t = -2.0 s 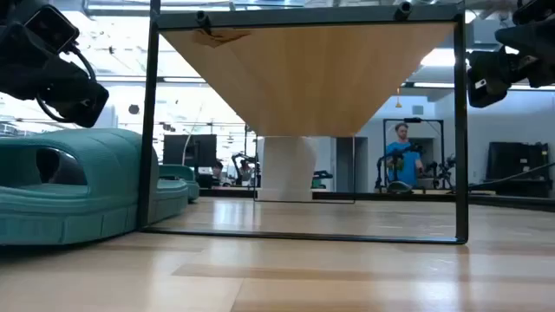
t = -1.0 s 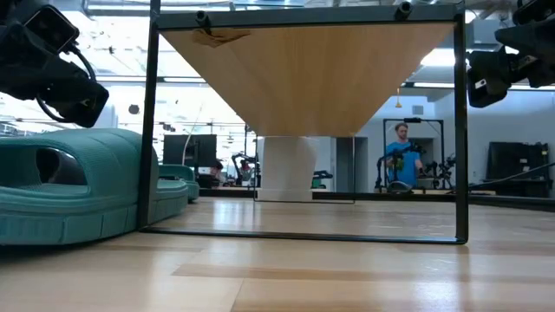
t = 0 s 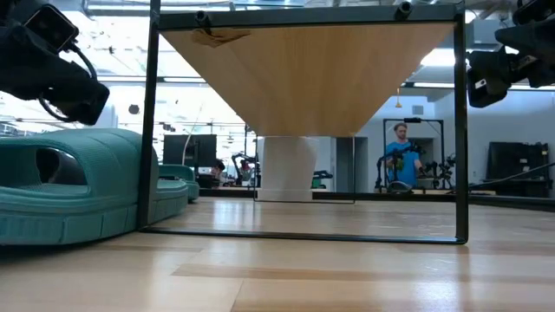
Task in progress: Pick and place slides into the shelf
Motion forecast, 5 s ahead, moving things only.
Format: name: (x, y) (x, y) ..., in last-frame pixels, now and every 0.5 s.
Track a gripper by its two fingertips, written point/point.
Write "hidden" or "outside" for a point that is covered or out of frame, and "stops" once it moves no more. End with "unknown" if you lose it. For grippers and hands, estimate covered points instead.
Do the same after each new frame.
robot's left gripper: (101, 89)/(85, 79) (128, 95)/(120, 91) (141, 79)/(140, 65) (135, 50)/(137, 38) (127, 6)/outside (132, 17)/(132, 14) (81, 65)/(76, 63) (76, 101)/(71, 105) (81, 131)/(75, 133) (42, 100)/(21, 90) (52, 121)/(31, 117)

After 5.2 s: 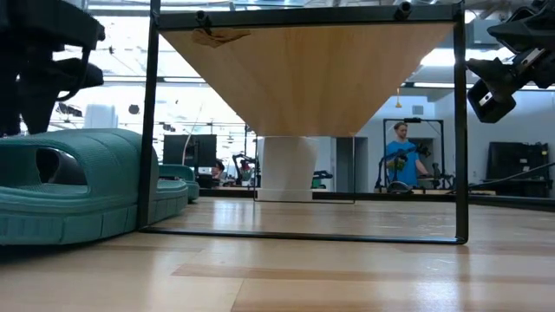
black slide sandal: (54, 173) (54, 173) (49, 175) (38, 179) (27, 183) stops
robot's left gripper: (34, 137)/(12, 136) (48, 151)/(28, 154) (53, 150)/(35, 153) outside outside (85, 127)/(69, 128) (52, 133)/(43, 129) (46, 152)/(39, 150) (36, 168)/(29, 166) (74, 171)/(68, 169) (74, 171)/(69, 170)

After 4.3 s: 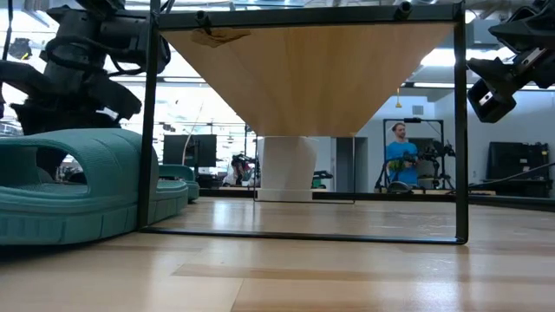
black slide sandal: (26, 184) (26, 184) (26, 184) (26, 184) (26, 184) (26, 181) (18, 168) (12, 135) (53, 84) (97, 32) (87, 2)
robot's left gripper: (45, 169)/(38, 168) (72, 170)/(68, 169) (65, 171)/(54, 170) (54, 171)/(39, 168) (24, 210)/(2, 211) (15, 207)/(11, 206) (10, 158)/(10, 158) outside (26, 71)/(26, 71) (72, 30)/(72, 30) outside
robot's right gripper: (492, 35)/(467, 61) (491, 34)/(467, 61) (491, 34)/(467, 61) (491, 34)/(467, 61) (492, 34)/(468, 61) (492, 34)/(468, 61) (492, 34)/(468, 61) (492, 34)/(468, 61) (492, 34)/(468, 61) (491, 34)/(467, 62) (480, 36)/(462, 65)

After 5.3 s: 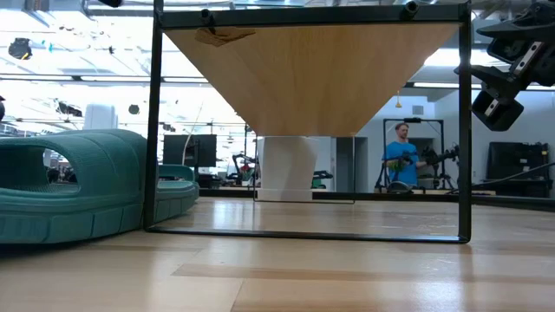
black slide sandal: hidden (230, 3) (251, 4) hidden hidden hidden hidden hidden hidden hidden hidden
robot's left gripper: outside (208, 12)/(208, 12) (234, 51)/(234, 51) (228, 70)/(228, 70) (232, 81)/(232, 81) (236, 94)/(236, 94) (235, 100)/(235, 100) (234, 103)/(234, 103) (236, 104)/(238, 103) stops
robot's right gripper: (480, 36)/(462, 65) (484, 34)/(465, 64) (473, 40)/(457, 68) (460, 48)/(447, 74) (453, 52)/(443, 78) stops

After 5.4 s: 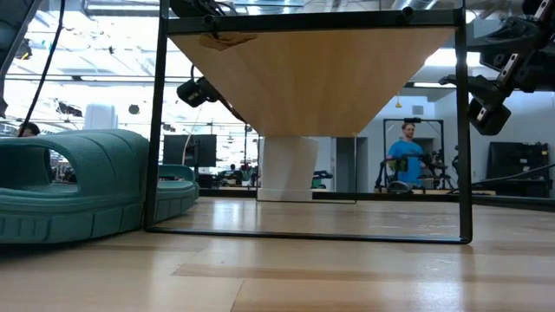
robot's left gripper: (230, 110)/(241, 104) (217, 112)/(234, 101) (179, 101)/(189, 91) (182, 82)/(189, 68) (183, 11)/outside (106, 61)/(110, 55) (86, 106)/(80, 103) (84, 141)/(76, 146) (85, 159)/(76, 168) (77, 166)/(68, 176) (80, 179)/(72, 188)

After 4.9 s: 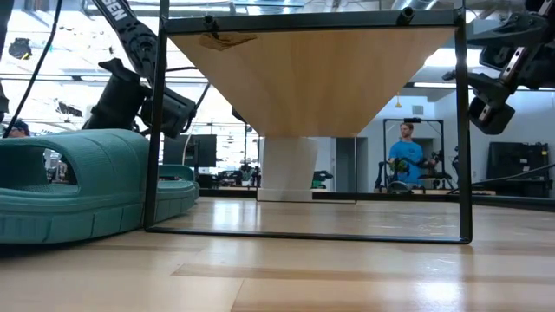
black slide sandal: (95, 184) (95, 184) (95, 184) hidden (117, 143) (127, 89) (177, 27) (212, 14) (245, 5) (288, 10) (295, 10)
robot's left gripper: (79, 177)/(71, 187) (75, 181)/(69, 190) (45, 196)/(42, 198) (66, 191)/(66, 191) (85, 153)/(85, 153) (98, 100)/(98, 100) (139, 45)/(139, 45) (169, 37)/(169, 37) (201, 33)/(201, 33) (221, 46)/(221, 46) (226, 48)/(226, 48)

